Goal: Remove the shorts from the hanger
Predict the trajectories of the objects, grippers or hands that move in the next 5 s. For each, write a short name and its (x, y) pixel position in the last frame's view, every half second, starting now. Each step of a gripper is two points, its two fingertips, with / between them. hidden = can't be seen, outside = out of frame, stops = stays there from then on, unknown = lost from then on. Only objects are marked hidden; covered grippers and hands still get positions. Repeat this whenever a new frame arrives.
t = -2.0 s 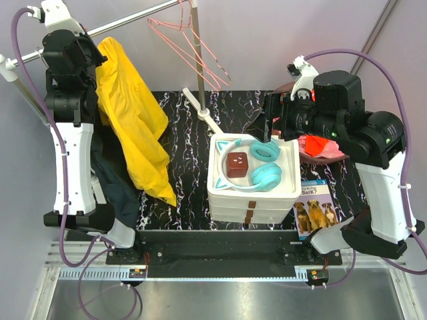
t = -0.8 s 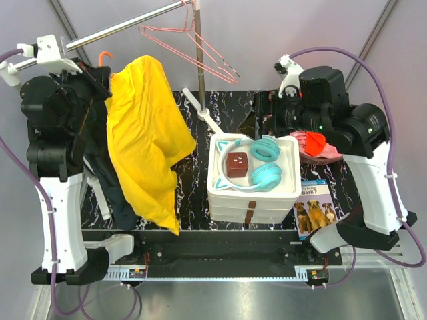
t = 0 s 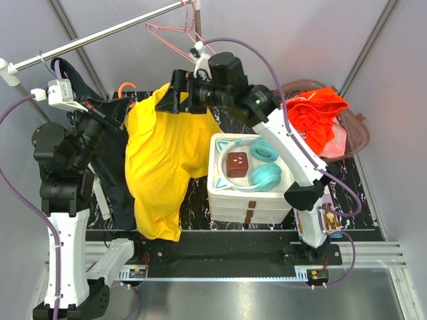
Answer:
yellow shorts: (167, 157) (169, 159) (172, 159) (174, 160) (177, 169) (190, 166) (227, 130) (284, 108) (313, 95) (335, 98) (332, 110)
orange plastic hanger: (147, 123) (151, 125) (156, 129) (160, 128) (160, 114) (153, 105) (141, 118) (135, 125) (130, 129) (131, 126) (136, 124)
robot's left gripper: (128, 97)/(128, 97) (133, 101)/(133, 101) (139, 110)/(139, 110) (135, 115)/(135, 115) (131, 100)/(131, 100) (127, 83)/(127, 83) (111, 101)/(111, 101) (111, 106)/(111, 106) (107, 107)/(107, 107) (117, 103)/(117, 103) (120, 98)/(120, 98)
robot's right gripper: (158, 108)/(178, 108) (162, 104)/(162, 104) (190, 97)/(190, 97) (219, 100)/(219, 100) (196, 113)/(196, 113) (200, 108)/(200, 108) (252, 75)/(252, 75) (303, 43)/(303, 43) outside outside (357, 20)/(357, 20)

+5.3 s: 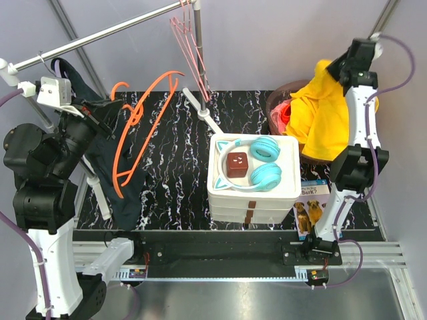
orange plastic hanger: (139, 125) (142, 128) (143, 130) (144, 134) (147, 134) (147, 128) (143, 125) (149, 122) (151, 120) (171, 121) (169, 95)
robot's left gripper: (122, 99)/(122, 99) (126, 102)/(126, 102) (124, 106)/(124, 106) (121, 108)/(121, 108) (122, 107)/(122, 107) (119, 99)/(119, 99) (111, 99)/(111, 99) (117, 101)/(117, 101) (120, 104)/(120, 103) (98, 123)/(112, 112) (88, 163)/(104, 158)
robot's right gripper: (329, 69)/(329, 69) (301, 104)/(316, 117) (286, 124)/(303, 136) (295, 117)/(316, 127) (263, 93)/(293, 94) (163, 165)/(187, 143) (133, 190)/(151, 162) (143, 161)/(153, 148) (144, 160)/(153, 149) (154, 163)/(163, 152) (150, 117)/(160, 110)

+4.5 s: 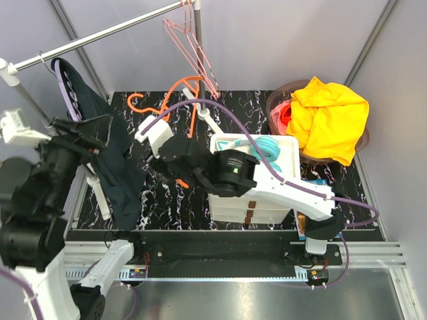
orange plastic hanger: (173, 121) (169, 92) (155, 70) (157, 54) (166, 50) (178, 52) (168, 46) (174, 56) (165, 50) (172, 55) (174, 53)
robot's left gripper: (96, 125)/(110, 114) (90, 164)/(105, 159) (94, 163)/(111, 159) (91, 160)/(111, 157) (87, 158)/(108, 157) (86, 158)/(108, 157) (77, 159)/(99, 153) (63, 143)/(87, 128) (57, 118)/(78, 100) (53, 111)/(70, 94) (65, 102)/(68, 100)
robot's right gripper: (155, 162)/(164, 152) (148, 112)/(158, 106) (138, 80)/(144, 79) (147, 47)/(148, 52) (163, 36)/(163, 44) (174, 38)/(176, 49) (201, 69)/(218, 83) (251, 118)/(271, 122) (262, 140)/(281, 142) (264, 146)/(283, 147) (256, 144)/(275, 144)

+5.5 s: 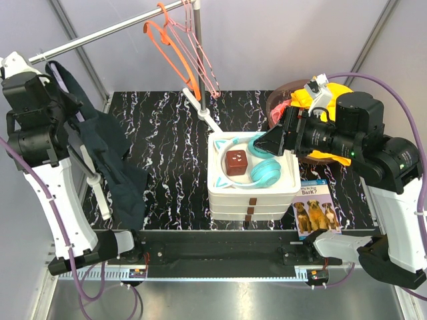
orange plastic hanger: (173, 55) (173, 52) (175, 50) (173, 48) stops
dark navy shorts: (108, 149) (117, 139) (135, 133) (152, 146) (162, 154) (165, 159) (167, 161) (167, 160) (163, 155) stops
lavender hanger: (65, 92) (82, 81) (105, 85) (129, 102) (148, 112) (154, 116) (160, 117) (165, 113) (171, 107) (177, 105) (171, 91)
robot's left gripper: (71, 97)/(71, 97) (82, 88)/(83, 88) (100, 94)/(101, 93) (122, 112)/(122, 112) (135, 123)/(135, 123) (140, 126)/(140, 126) (145, 128)/(145, 128) (148, 125)/(148, 125) (148, 111)/(149, 111) (149, 113)/(149, 113) (145, 102)/(145, 102)
robot's right gripper: (255, 142)/(275, 142) (255, 143)/(275, 143) (255, 145)/(275, 145) (245, 141)/(264, 139) (223, 113)/(241, 113) (187, 100)/(204, 102) (195, 85)/(203, 86) (213, 83)/(213, 83) (225, 84)/(225, 84) (238, 92)/(238, 92) (240, 97)/(240, 97)

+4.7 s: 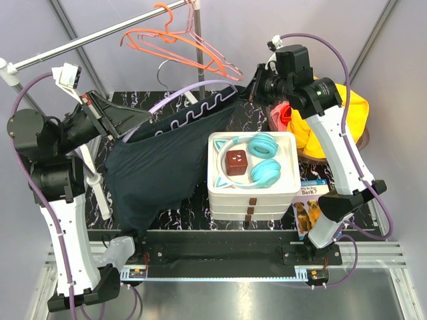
dark navy shorts: (163, 157) (163, 158) (180, 158) (210, 143) (249, 123) (299, 105) (320, 98) (338, 99) (319, 107) (317, 117) (316, 117)
lavender hanger: (179, 106) (166, 85) (155, 76) (146, 81) (140, 92) (133, 105) (131, 112) (130, 117) (129, 121) (122, 123) (116, 110)
robot's left gripper: (149, 112)/(149, 112) (142, 93)/(142, 93) (139, 81)/(139, 81) (134, 83)/(134, 83) (131, 87)/(131, 87) (127, 96)/(127, 96) (129, 107)/(129, 107) (128, 107)/(128, 107) (126, 111)/(127, 111) (119, 112)/(120, 112) (108, 94)/(108, 94)
robot's right gripper: (242, 97)/(242, 97) (228, 100)/(228, 100) (197, 98)/(197, 98) (236, 73)/(236, 73) (284, 74)/(284, 74) (330, 33)/(330, 33) outside outside (320, 71)/(320, 71) (306, 99)/(323, 112) (292, 97)/(313, 110)

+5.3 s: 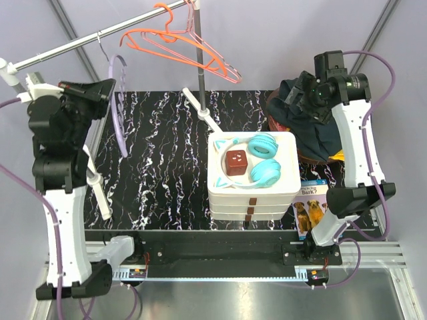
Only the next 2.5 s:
lavender hanger: (116, 99) (122, 82) (133, 79) (143, 78) stops
robot's left gripper: (112, 81)/(112, 80) (117, 62)/(117, 62) (129, 61)/(130, 61) (136, 71)/(138, 65) (124, 93)/(136, 76) (137, 132)/(151, 126)
robot's right gripper: (288, 107)/(311, 120) (292, 102)/(315, 115) (292, 107)/(316, 120) (296, 116)/(321, 129) (300, 121)/(324, 135) (304, 129)/(329, 142)

